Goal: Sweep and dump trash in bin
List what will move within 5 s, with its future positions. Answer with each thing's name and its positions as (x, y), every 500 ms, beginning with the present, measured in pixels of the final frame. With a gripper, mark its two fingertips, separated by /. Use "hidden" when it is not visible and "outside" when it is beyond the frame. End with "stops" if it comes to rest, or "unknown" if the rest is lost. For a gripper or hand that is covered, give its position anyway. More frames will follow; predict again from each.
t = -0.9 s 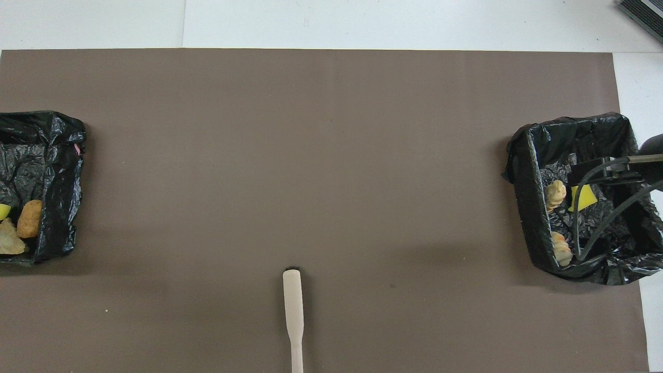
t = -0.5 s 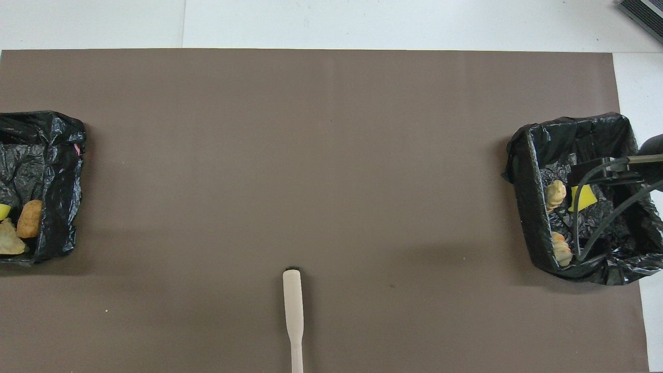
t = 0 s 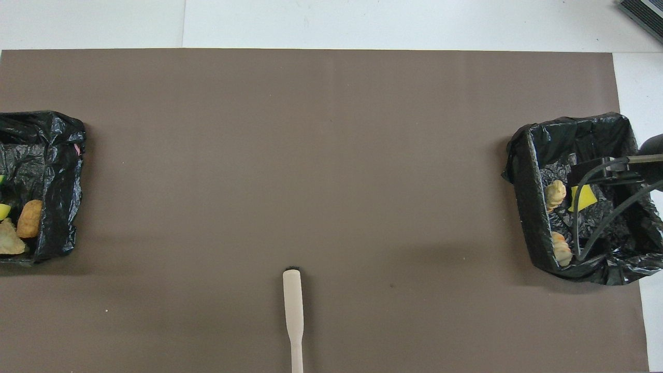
pale pink dustpan: hidden hidden (26, 137) (96, 141) (169, 147) (230, 134) (264, 130) (282, 138) (287, 149) stops
robot's left gripper: outside outside outside (24, 174)/(16, 156) (115, 199)/(103, 185) (205, 192)/(192, 186) (263, 183)/(250, 182) (286, 190)/(273, 190) (293, 199)/(272, 199) (288, 196)/(248, 197) (194, 175)/(145, 175)

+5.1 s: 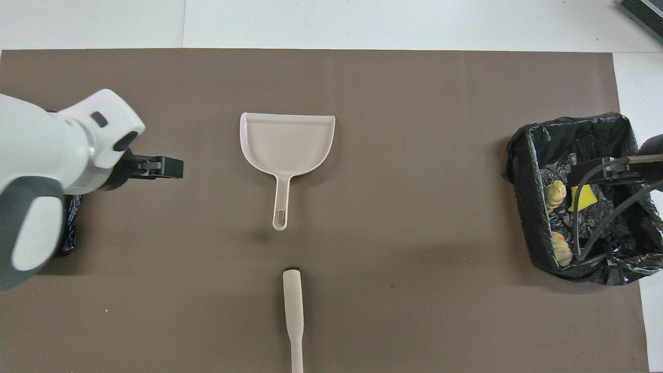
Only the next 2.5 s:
robot's left gripper: (176, 171)/(126, 170) (40, 134)/outside (41, 143)/outside (44, 173)/outside (45, 175)/outside (55, 194)/outside

